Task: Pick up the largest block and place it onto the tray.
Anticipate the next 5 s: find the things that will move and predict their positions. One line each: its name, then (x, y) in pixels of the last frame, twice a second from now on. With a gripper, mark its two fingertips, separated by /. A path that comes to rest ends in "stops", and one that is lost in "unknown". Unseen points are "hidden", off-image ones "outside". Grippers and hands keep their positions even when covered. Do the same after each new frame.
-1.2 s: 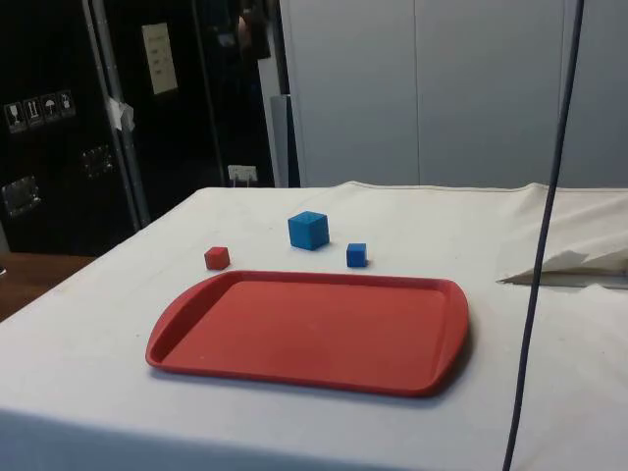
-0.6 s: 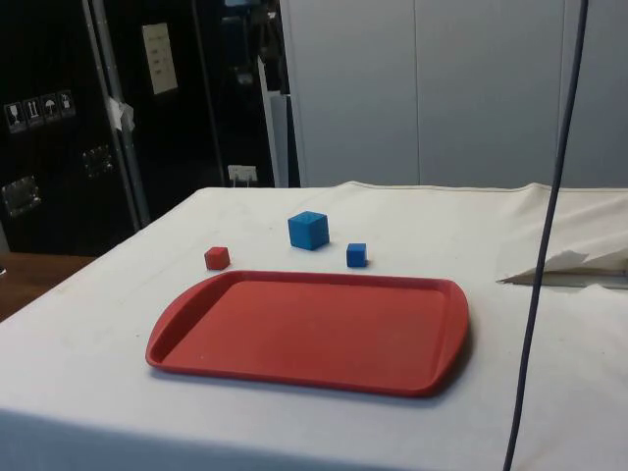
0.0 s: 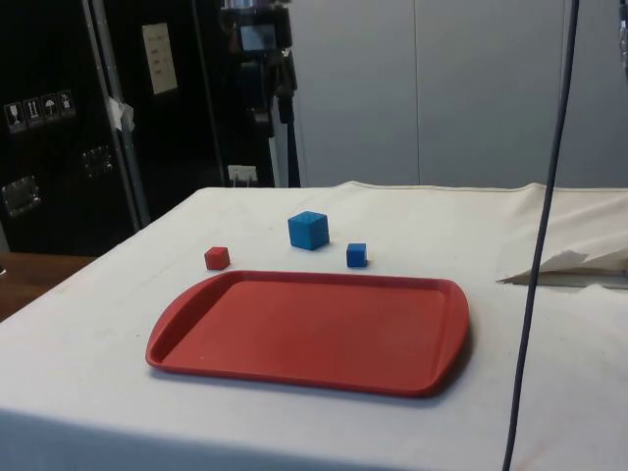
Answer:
large blue block: (308, 231) (308, 231) (308, 231) (308, 231) (308, 231) (308, 231) (309, 229) (306, 217) (300, 199) (290, 184) (281, 179)
robot gripper: (265, 136)/(286, 123) (276, 160)/(298, 145) (287, 185)/(310, 166) (290, 205)/(314, 185) (290, 224)/(317, 203) (294, 233)/(318, 213) (298, 235)/(316, 216) (296, 223)/(312, 203) (289, 205)/(306, 186) (278, 189)/(297, 171) (269, 184)/(289, 165)

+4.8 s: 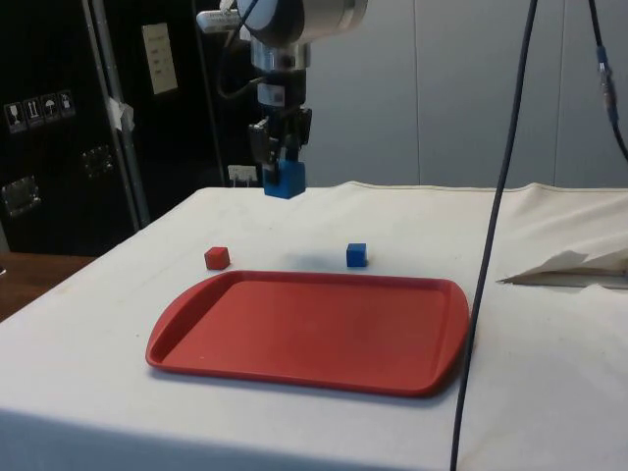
large blue block: (284, 179) (278, 180) (280, 181) (282, 188) (284, 220) (288, 255) (295, 288) (296, 297) stops
robot gripper: (272, 184)/(291, 165) (265, 185)/(286, 166) (267, 187)/(288, 167) (269, 193)/(291, 173) (271, 228)/(292, 204) (276, 264)/(295, 238) (282, 297)/(301, 269) (278, 307)/(306, 276) (269, 286)/(300, 257) (258, 259)/(291, 233) (248, 232)/(282, 210)

